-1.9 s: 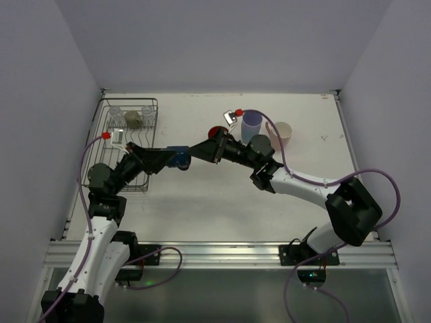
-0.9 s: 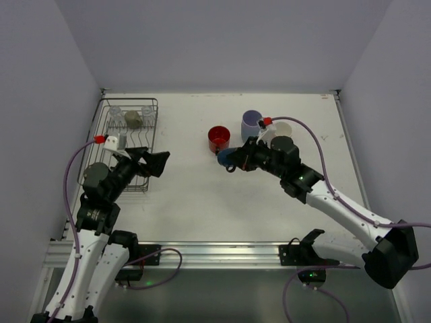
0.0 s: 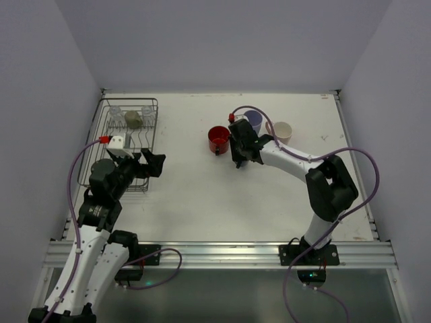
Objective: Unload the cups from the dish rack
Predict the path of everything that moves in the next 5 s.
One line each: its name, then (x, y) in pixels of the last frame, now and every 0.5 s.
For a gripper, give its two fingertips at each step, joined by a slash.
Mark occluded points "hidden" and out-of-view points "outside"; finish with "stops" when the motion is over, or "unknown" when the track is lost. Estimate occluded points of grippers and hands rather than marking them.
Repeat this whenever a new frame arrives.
clear glass: (148, 114) (148, 114) (148, 114) (148, 114) (148, 114) (148, 114) (149, 114) (153, 112) (181, 140) (196, 153) (212, 151)
robot's left gripper: (142, 154)/(164, 155) (131, 156)/(155, 153) (131, 124)/(152, 118) (135, 109)/(151, 105) (140, 108)/(155, 105) (142, 109)/(152, 107) (141, 107)/(151, 104) (139, 106)/(149, 102) (168, 138)/(172, 136) (190, 153)/(191, 153) (175, 144)/(188, 148)
robot's right gripper: (235, 156)/(236, 156) (228, 156)/(237, 154) (231, 153)/(241, 150) (233, 159)/(241, 156) (232, 159)/(240, 156) (231, 160)/(238, 157) (228, 160)/(236, 157) (215, 158)/(225, 153) (205, 163)/(211, 159) (201, 159)/(203, 157) (211, 155)/(211, 155)

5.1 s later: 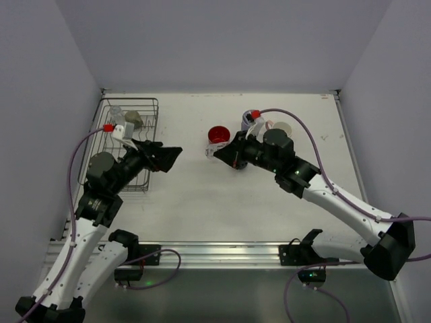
clear glass: (216, 151) hidden hidden (215, 178) stops
robot's left gripper: (163, 143)/(181, 148) (130, 158)/(155, 157) (125, 159)/(150, 156) (129, 159)/(153, 155) (126, 124)/(148, 116) (126, 114)/(144, 105) (123, 115)/(140, 108) (126, 120)/(142, 114) (126, 117)/(140, 112) (124, 112)/(138, 108) (124, 112)/(138, 105)
robot's right gripper: (215, 153)/(215, 153) (209, 179)/(209, 179) (210, 183)/(211, 182) (200, 179)/(215, 170) (216, 186)/(228, 177) (216, 191)/(228, 181) (217, 189)/(228, 179) (215, 189)/(227, 179) (215, 190)/(226, 180) (213, 191)/(224, 182) (211, 182)/(221, 174)

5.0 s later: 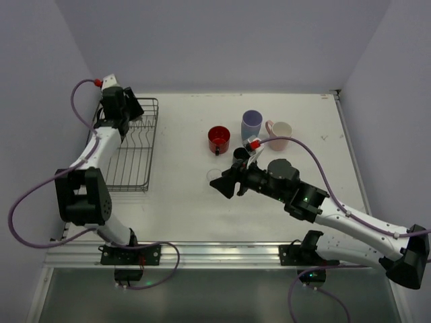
small olive-grey mug: (135, 114) (165, 140) (185, 164) (186, 173) (195, 184) (232, 209) (269, 230) stops
robot's left gripper: (124, 112)/(138, 105) (166, 143)/(174, 140) (183, 160)/(185, 162) (185, 168)/(185, 172) (185, 174)/(186, 180) (178, 165)/(187, 175) (177, 172)/(188, 178) (193, 186)/(200, 196) (228, 228)/(235, 243) (262, 222)/(270, 237) (271, 233)/(272, 236)
robot's right gripper: (211, 182)/(221, 174) (212, 175)/(217, 172) (198, 173)/(203, 171) (188, 171)/(191, 169) (191, 173)/(192, 172) (231, 162)/(231, 162) (248, 207)/(261, 209) (258, 204)/(276, 210) (267, 202)/(282, 209) (270, 193)/(282, 197) (270, 195)/(282, 199)

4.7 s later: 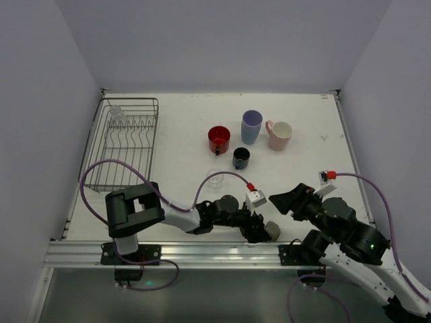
small olive-grey mug: (271, 231) (270, 229) (255, 214) (239, 208) (238, 207) (237, 207) hidden hidden (255, 179) (260, 174) (263, 169)
robot's left gripper: (265, 226)/(271, 238) (271, 235)/(271, 235) (256, 223)/(256, 223) (239, 214)/(239, 214) (238, 212)/(238, 212) (239, 212)/(239, 212) (238, 213)/(238, 213) (235, 204)/(246, 221) (231, 192)/(247, 212) (195, 172)/(217, 183) (162, 143)/(187, 141)
robot's right gripper: (269, 196)/(281, 199) (271, 195)/(283, 199) (260, 199)/(274, 201) (247, 197)/(264, 196) (237, 204)/(252, 201) (234, 204)/(244, 202) (238, 204)/(238, 204) (242, 199)/(242, 199) (257, 184)/(257, 184) (271, 172)/(271, 172) (266, 167)/(275, 169)

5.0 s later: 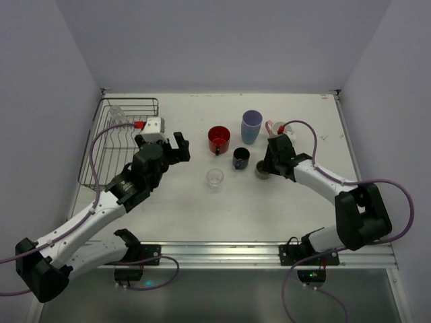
clear glass: (116, 114) hidden (116, 114) (116, 114) (117, 114) (118, 114) (139, 110) (185, 129) (222, 153) (229, 156) (239, 169)
robot's left gripper: (162, 143)/(187, 141) (118, 101)/(138, 91) (109, 105)/(127, 97) (109, 108)/(125, 102) (111, 110)/(123, 106) (111, 111)/(121, 107) (116, 101)/(126, 95) (176, 119)/(184, 117) (212, 150)/(216, 149) (222, 151)/(225, 151) (185, 141)/(202, 145)
robot's right gripper: (266, 167)/(275, 169) (264, 159)/(276, 162) (260, 167)/(270, 168) (258, 169)/(268, 169) (257, 169)/(267, 169) (257, 169)/(267, 170) (252, 171)/(262, 170) (245, 166)/(251, 164) (229, 161)/(232, 158) (228, 160)/(228, 160) (236, 171)/(236, 171)

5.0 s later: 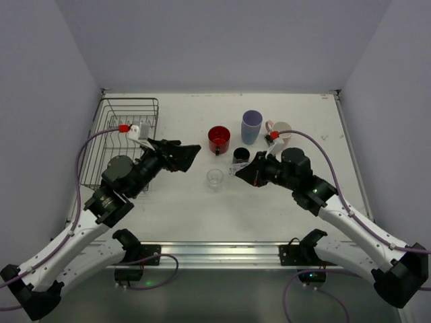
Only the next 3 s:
clear glass: (240, 170) hidden (213, 172) stops
robot's left gripper: (181, 141)/(199, 146) (141, 163)/(166, 165) (125, 166)/(149, 167) (124, 167)/(147, 167) (124, 167)/(148, 168) (125, 167)/(149, 167) (119, 147)/(145, 149)
robot's right gripper: (237, 173)/(238, 173) (225, 175)/(226, 175) (208, 174)/(209, 174) (210, 177)/(210, 177) (209, 179)/(211, 177) (202, 178)/(217, 168) (273, 144)/(297, 135)

